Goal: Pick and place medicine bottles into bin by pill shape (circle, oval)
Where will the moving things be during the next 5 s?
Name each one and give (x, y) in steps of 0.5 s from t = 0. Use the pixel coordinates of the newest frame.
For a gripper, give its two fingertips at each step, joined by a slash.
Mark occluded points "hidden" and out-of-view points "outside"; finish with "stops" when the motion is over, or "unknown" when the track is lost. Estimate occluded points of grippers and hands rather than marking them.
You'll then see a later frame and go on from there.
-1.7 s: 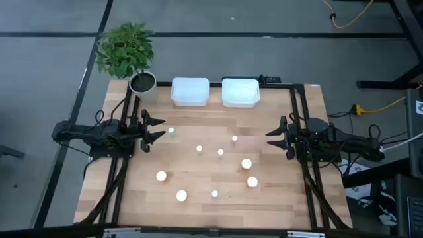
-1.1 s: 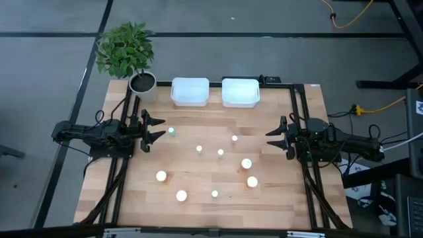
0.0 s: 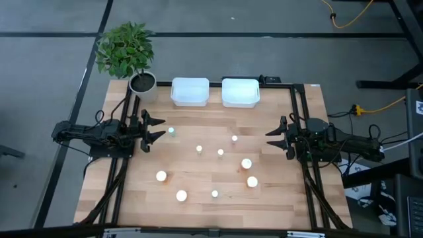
robot's left gripper: (166, 122)/(166, 132) (166, 122)/(166, 132) (166, 122)/(166, 132) (165, 121)/(166, 131) (160, 113)/(159, 120) (160, 113)/(159, 120) (161, 113)/(160, 121) (161, 113)/(160, 121) (167, 118)/(169, 125) (175, 123)/(180, 129) (168, 127)/(176, 131)
robot's right gripper: (267, 142)/(266, 135) (267, 137)/(266, 131) (268, 125)/(268, 121) (273, 115)/(272, 112) (278, 112)/(275, 110) (254, 112)/(256, 108) (241, 122)/(245, 118) (238, 123)/(243, 120) stops

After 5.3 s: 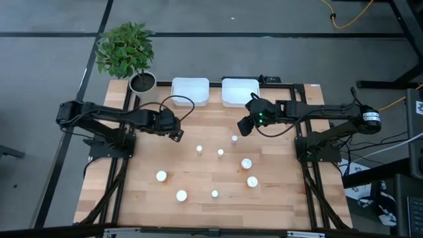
robot's left gripper: (167, 127)/(175, 131) (168, 129)/(176, 133) (170, 130)/(175, 133) (180, 123)/(184, 125) (194, 95)/(198, 97) (196, 90)/(199, 92) (197, 90)/(200, 92) (197, 90)/(200, 93) (197, 91)/(200, 93) (193, 88)/(196, 91) (189, 85)/(192, 87)

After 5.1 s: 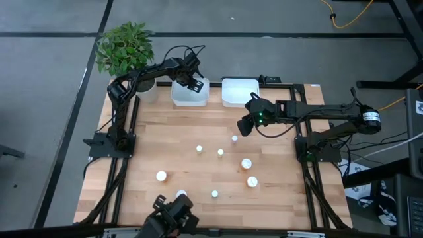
orange medicine bottle with white cap: (162, 177) (162, 177) (162, 177) (162, 177) (162, 177) (162, 177) (162, 177) (163, 174) (165, 171) (171, 157) (184, 139)
robot's left gripper: (189, 85)/(192, 87) (188, 84)/(192, 87) (189, 82)/(195, 85) (200, 98)/(204, 101) (185, 131)/(188, 137) (159, 161)/(162, 169) (151, 175)/(156, 182) (154, 189)/(159, 194) (159, 177)/(164, 181) (168, 159)/(173, 163) (180, 140)/(185, 144)
robot's right gripper: (238, 122)/(242, 119) (238, 122)/(242, 119) (238, 122)/(242, 119) (238, 122)/(243, 119) (241, 127)/(246, 123) (241, 132)/(245, 128) (241, 138)/(245, 133) (241, 144)/(245, 139) stops

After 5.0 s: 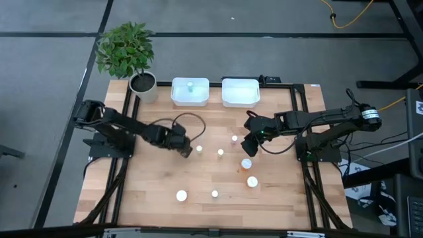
orange medicine bottle with white cap: (184, 139) (198, 122) stops
orange medicine bottle with white cap: (182, 196) (182, 196) (182, 196) (182, 196) (182, 196) (190, 190) (203, 177) (209, 171) (212, 167) (215, 163) (216, 163)
robot's left gripper: (180, 140)/(185, 144) (195, 124)/(199, 127) (192, 128)/(197, 131) (167, 170)/(170, 174) (165, 205)/(167, 211) (184, 192)/(187, 197) (200, 178)/(203, 183) (210, 163)/(212, 168) (204, 174)/(207, 179) (187, 168)/(190, 173) (185, 168)/(188, 173)
robot's right gripper: (241, 144)/(245, 139) (241, 144)/(245, 139) (241, 144)/(245, 139) (241, 144)/(245, 139) (241, 144)/(245, 139) (241, 144)/(245, 139) (241, 144)/(245, 139) (242, 144)/(245, 139) (248, 146)/(251, 140) (260, 162)/(264, 157) (266, 191)/(270, 186)

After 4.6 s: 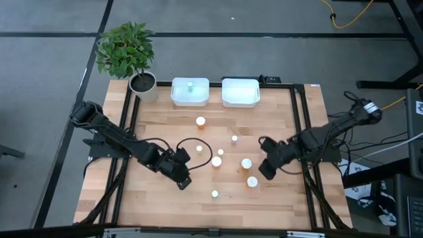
orange medicine bottle with white cap: (252, 182) (252, 182) (252, 182) (252, 182) (252, 179) (253, 175) (254, 171) hidden hidden hidden hidden
robot's left gripper: (186, 169)/(190, 174) (183, 167)/(186, 172) (167, 161)/(170, 167) (167, 159)/(170, 165) stops
robot's right gripper: (261, 168)/(265, 163) (264, 195)/(268, 190) (252, 200)/(258, 198) (253, 197)/(260, 196) (247, 196)/(257, 194) (250, 183)/(261, 181) (249, 181)/(261, 178) (245, 184)/(257, 180) (246, 182)/(259, 179) (246, 183)/(259, 179) (248, 185)/(257, 183)

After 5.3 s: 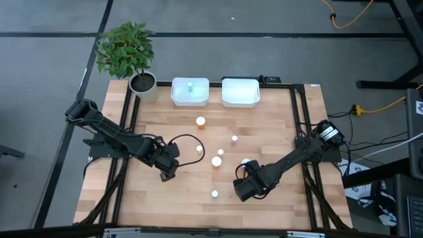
robot's left gripper: (170, 157)/(172, 163) (170, 157)/(172, 163) (170, 157)/(172, 163) (170, 157)/(172, 163) (170, 157)/(172, 163) (170, 157)/(172, 163) (170, 157)/(172, 163) (170, 157)/(172, 163) (171, 155)/(174, 161) (173, 147)/(177, 151) (174, 142)/(178, 146)
robot's right gripper: (249, 185)/(257, 183) (247, 184)/(257, 181) (246, 181)/(256, 178) (248, 184)/(258, 182) (246, 184)/(259, 181) (245, 183)/(258, 180) (249, 187)/(258, 185) (239, 152)/(248, 148) (240, 99)/(248, 94) (247, 91)/(253, 87) (246, 93)/(252, 89)

